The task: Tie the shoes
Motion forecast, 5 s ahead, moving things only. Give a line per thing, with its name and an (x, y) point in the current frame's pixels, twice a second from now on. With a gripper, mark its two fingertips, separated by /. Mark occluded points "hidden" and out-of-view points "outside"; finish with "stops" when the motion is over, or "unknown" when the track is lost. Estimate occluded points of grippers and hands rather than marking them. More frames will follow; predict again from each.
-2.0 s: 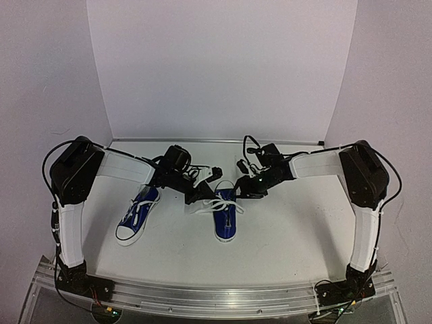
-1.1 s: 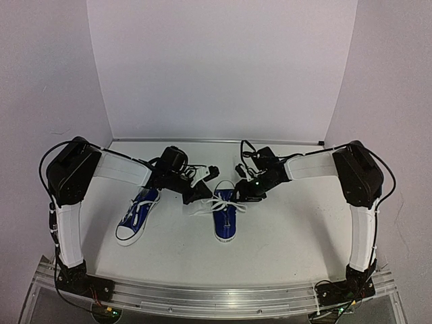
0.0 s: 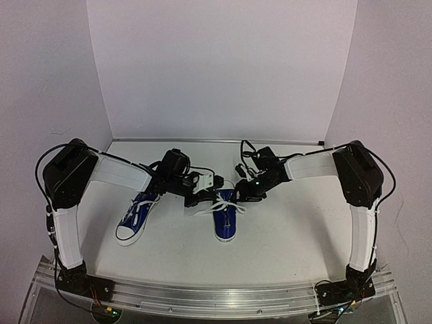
left gripper: (217, 193)/(219, 199) (217, 195)/(215, 203) (217, 196)/(209, 204) (211, 195)/(202, 202) (205, 192)/(198, 199) (202, 191)/(205, 201) (205, 186)/(210, 196) (207, 189)/(211, 199) stops
right gripper: (231, 199)/(233, 201) (231, 199)/(233, 201) (231, 199)/(233, 201) (231, 199)/(233, 201) (231, 199)/(233, 201) (231, 186)/(233, 188) (243, 197)/(245, 200) (238, 211)/(240, 214) (235, 212)/(237, 215) (235, 210)/(237, 213) (235, 207)/(236, 211)

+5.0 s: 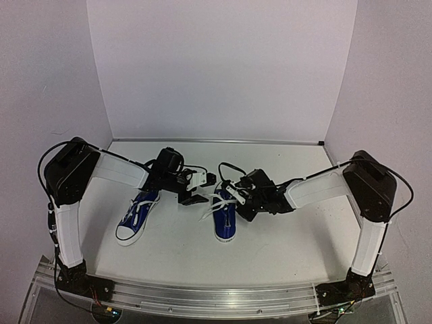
left gripper: (206, 191)/(209, 200) (207, 190)/(211, 198) (218, 196)/(214, 201) (212, 197)/(208, 201) (209, 198)/(205, 201) (208, 200)/(206, 203) (214, 205)/(212, 206) stops
right gripper: (235, 207)/(236, 211) (237, 202)/(237, 205) (237, 202)/(237, 205) (239, 204)/(238, 208) (240, 206)/(238, 209) (238, 204)/(237, 207) (239, 201)/(238, 204) (243, 193)/(244, 197) (242, 195)/(242, 200) stops

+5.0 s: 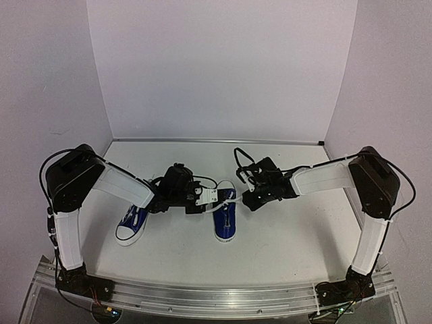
left gripper: (216, 202)/(214, 205) (210, 202)/(208, 205) (205, 202)/(203, 204) (201, 203)/(199, 205) (197, 205)/(194, 208) (196, 195)/(197, 199) (200, 192)/(202, 199) stops
right gripper: (242, 196)/(242, 200) (239, 196)/(239, 199) (236, 198)/(236, 201) (235, 200)/(236, 202) (233, 195)/(234, 198) (235, 198)/(237, 201) (243, 189)/(245, 192) (234, 188)/(235, 190) (230, 191)/(232, 193) (230, 194)/(232, 196) (230, 197)/(232, 199)

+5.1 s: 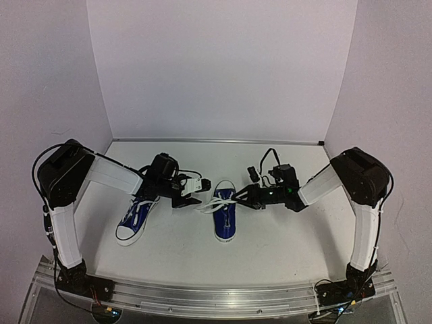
left gripper: (200, 193)/(203, 202) (200, 194)/(203, 202) (200, 194)/(203, 202) (201, 193)/(204, 201) (208, 194)/(208, 202) (216, 196)/(214, 204) (218, 194)/(217, 201) (221, 193)/(220, 198) (222, 196)/(220, 201) (220, 198)/(219, 200) (217, 199)/(216, 199)

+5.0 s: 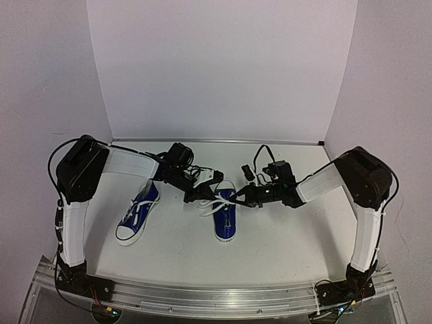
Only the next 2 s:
left gripper: (217, 198)/(217, 199) (214, 201)/(213, 202) (213, 186)/(212, 188) (194, 181)/(192, 184) (177, 185)/(175, 188)
right gripper: (228, 198)/(229, 200) (234, 199)/(235, 201) (235, 181)/(236, 183) (244, 178)/(245, 181) (251, 186)/(252, 190)

